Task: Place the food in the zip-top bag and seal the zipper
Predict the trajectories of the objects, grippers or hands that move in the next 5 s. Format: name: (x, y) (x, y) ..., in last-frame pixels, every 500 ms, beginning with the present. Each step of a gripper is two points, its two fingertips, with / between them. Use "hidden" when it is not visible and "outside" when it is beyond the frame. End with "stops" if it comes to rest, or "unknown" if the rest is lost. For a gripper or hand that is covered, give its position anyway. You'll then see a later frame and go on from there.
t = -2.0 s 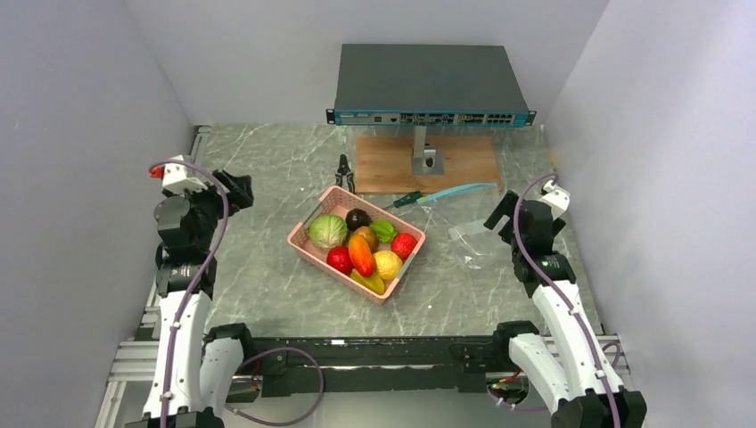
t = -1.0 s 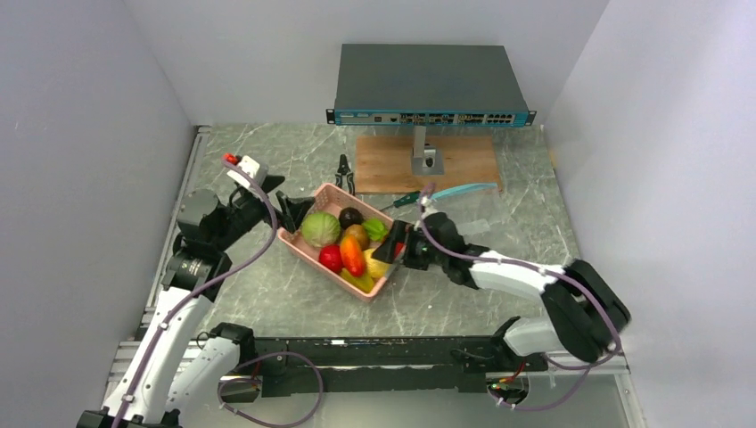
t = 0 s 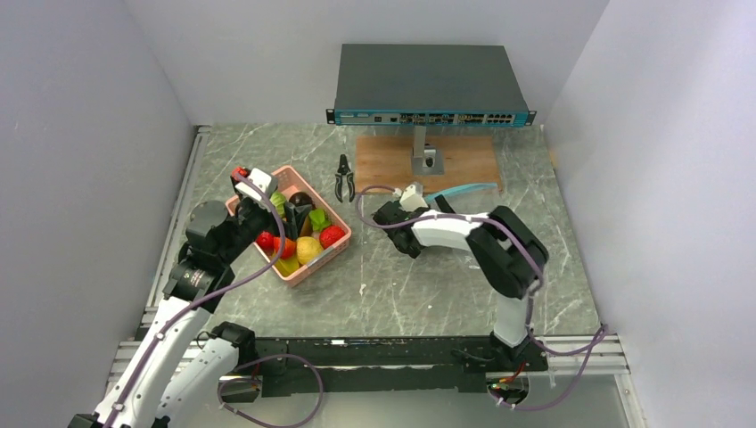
clear zip-top bag with blue zipper: (465, 226) (439, 226) (415, 233) (406, 234) (402, 231) (399, 232) (396, 234) (397, 235) (395, 234) (392, 235) (396, 226)
robot's left gripper: (278, 186)/(310, 205) (293, 190)/(322, 210) (340, 213)/(356, 221) (359, 219)/(369, 215) (357, 225)/(366, 222) (367, 227)/(377, 225) (377, 232)/(379, 232) (372, 231)/(383, 233) (364, 218)/(376, 222) (369, 226)/(379, 225) (376, 229)/(376, 229)
robot's right gripper: (439, 233)/(464, 220) (441, 233)/(441, 233) (409, 255)/(409, 255) (404, 260)/(404, 260) (411, 255)/(411, 255) (409, 256)/(409, 256) (405, 262)/(405, 262) (407, 263)/(407, 263) (406, 262)/(406, 262) (403, 262)/(403, 262) (396, 268)/(407, 262)

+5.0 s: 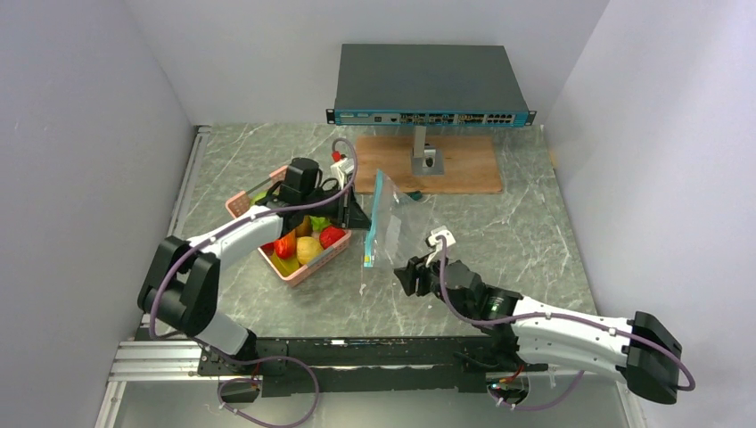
clear zip-top bag with blue zipper: (397, 225) (399, 215) (403, 220) (410, 229) (419, 228) (433, 234) (444, 241) (437, 242) (432, 243) (427, 244) (420, 245)
orange-red mango: (285, 241) (285, 241) (285, 241) (285, 241) (285, 241) (285, 241) hidden hidden (285, 241) (301, 239) (347, 237)
robot's left gripper: (375, 227)/(375, 227) (377, 223)/(377, 223) (379, 224)/(379, 224) (379, 224)/(379, 224) (372, 223)/(372, 223) (358, 235)/(373, 241) (317, 240)/(343, 242) (268, 246)/(303, 242) (268, 241)/(294, 238) (279, 243)/(293, 242) (353, 262)/(361, 261)
robot's right gripper: (394, 269)/(410, 262) (377, 221)/(412, 225) (381, 219)/(407, 222) (397, 216)/(411, 217) (439, 219)/(439, 219) (431, 226)/(431, 226) (425, 232)/(425, 232) (414, 236)/(414, 236) (412, 237)/(412, 237) (407, 238)/(407, 238) (395, 236)/(395, 236)

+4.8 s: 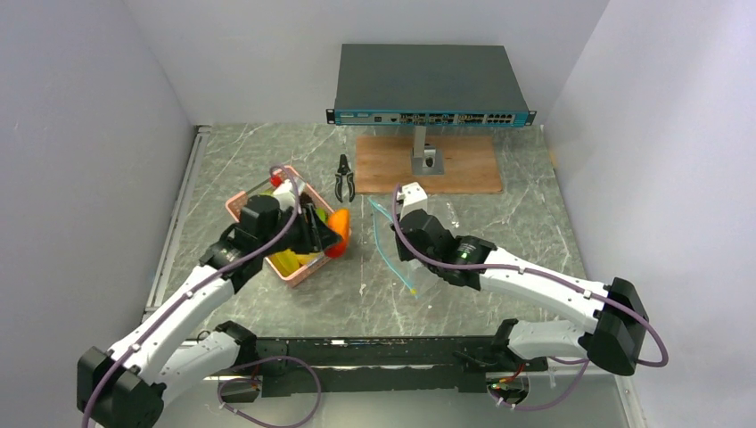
orange-red mango: (338, 233) (369, 247) (384, 247) (385, 257) (416, 263) (431, 266) (434, 267) (439, 268) stops
robot's left gripper: (331, 239)/(340, 238) (373, 272)/(381, 271) (377, 252)/(386, 250) (373, 259)/(383, 256) (369, 264)/(389, 258) (314, 254)/(344, 250) (277, 252)/(313, 250) (284, 249)/(312, 233) (298, 252)/(321, 237) (297, 251)/(320, 239) (295, 242)/(315, 234)

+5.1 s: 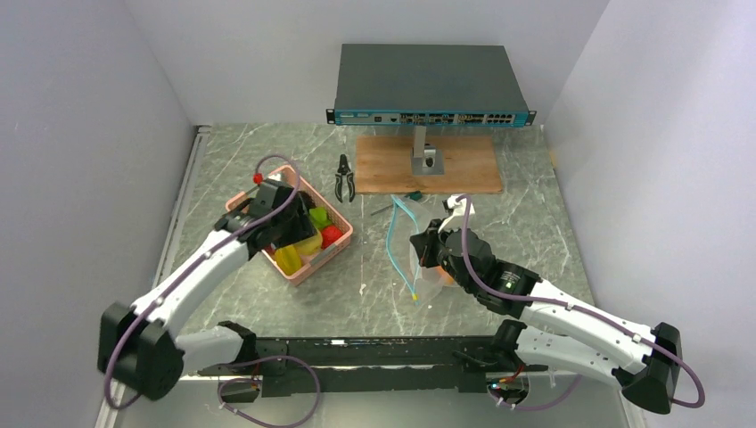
clear zip-top bag with blue zipper: (424, 248) (423, 249) (422, 251) (416, 254) (414, 256) stops
round yellow lemon: (308, 241) (340, 235) (392, 249) (390, 254) (412, 269) (418, 274) stops
yellow starfruit: (287, 259) (287, 259) (287, 259) (287, 259) (287, 259) (287, 259) (287, 259) (288, 259) (291, 259) (304, 246) (363, 253)
robot's left gripper: (294, 239)/(314, 231) (336, 234)/(348, 233) (382, 246)/(394, 248) (378, 251)/(394, 251) (365, 246)/(389, 248) (297, 253)/(333, 252) (269, 250)/(303, 244) (276, 256)/(307, 250) (286, 256)/(298, 254) (293, 236)/(308, 232) (361, 243)/(370, 244)

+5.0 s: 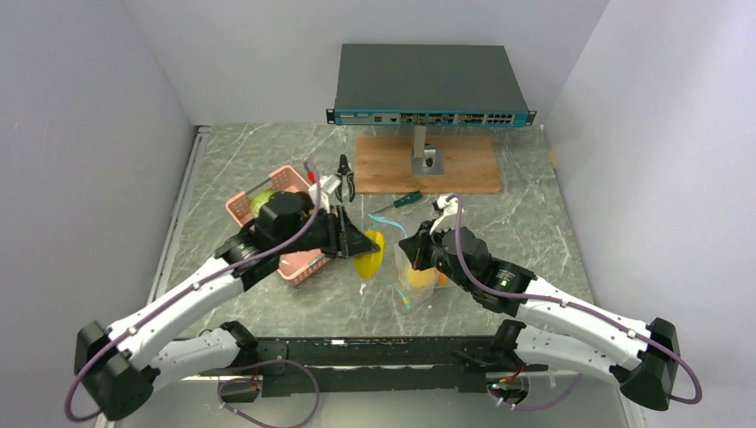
clear zip-top bag with blue zipper: (412, 260) (411, 260) (409, 262) (409, 262) (410, 261) (420, 256) (426, 259) (429, 261) (430, 264) (428, 264) (424, 264)
orange-red mango: (439, 272) (438, 272) (439, 272) (441, 272) (443, 272) (449, 271) (456, 271) (460, 271) (462, 271) (460, 271) (455, 271)
round yellow lemon: (419, 275) (418, 275) (419, 278) (421, 278) (423, 278) (433, 272) (441, 274) stops
yellow starfruit: (370, 254) (387, 258) (393, 266) (395, 266) (397, 266) (409, 261) (416, 262) (420, 264) (422, 266) (419, 266) (416, 266)
bright red tomato: hidden (330, 238) (330, 238) (330, 238) (330, 238) (330, 238) (330, 238) (329, 238) (327, 237) (313, 231) (313, 238)
robot's left gripper: (368, 245)/(377, 246) (385, 250)/(398, 250) (373, 245)/(396, 247) (304, 245)/(337, 244) (275, 256)/(310, 248) (279, 246)/(311, 236) (303, 247)/(332, 238) (320, 240)/(345, 227) (325, 244)/(341, 236) (300, 232)/(318, 225) (299, 241)/(316, 239)
robot's right gripper: (400, 242)/(400, 242) (401, 241)/(401, 241) (401, 241)/(401, 241) (402, 241)/(402, 241) (405, 240)/(405, 240) (434, 232)/(434, 232) (437, 235)/(437, 235) (434, 238)/(434, 238) (433, 238)/(433, 238) (430, 238)/(430, 238) (423, 239)/(423, 239)

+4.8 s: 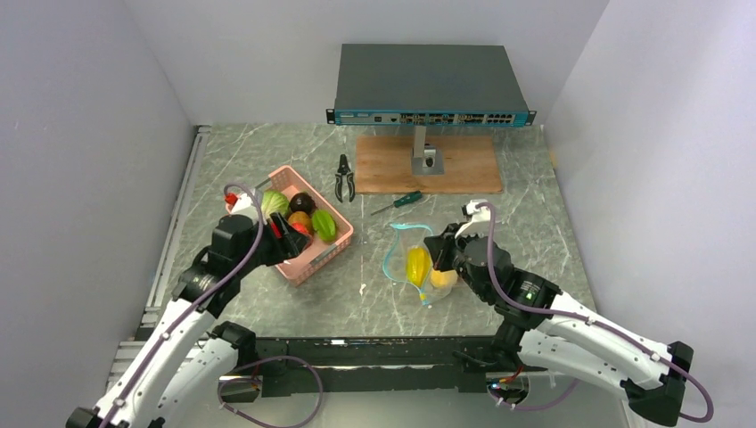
bright red tomato: (298, 233) (348, 249) (388, 254) (399, 261) (399, 268) (400, 273) stops
green starfruit: (324, 225) (324, 225) hidden hidden hidden (324, 225) (324, 225) (325, 226) (321, 224) (317, 223) (304, 220)
robot's left gripper: (289, 243)/(308, 238) (342, 254)/(352, 254) (389, 255)/(402, 257) (391, 257)/(411, 259) (380, 254)/(404, 257) (326, 246)/(358, 248) (294, 252)/(323, 240) (310, 247)/(332, 225) (312, 236)/(323, 220) (312, 231)/(320, 221) (299, 228)/(309, 221)

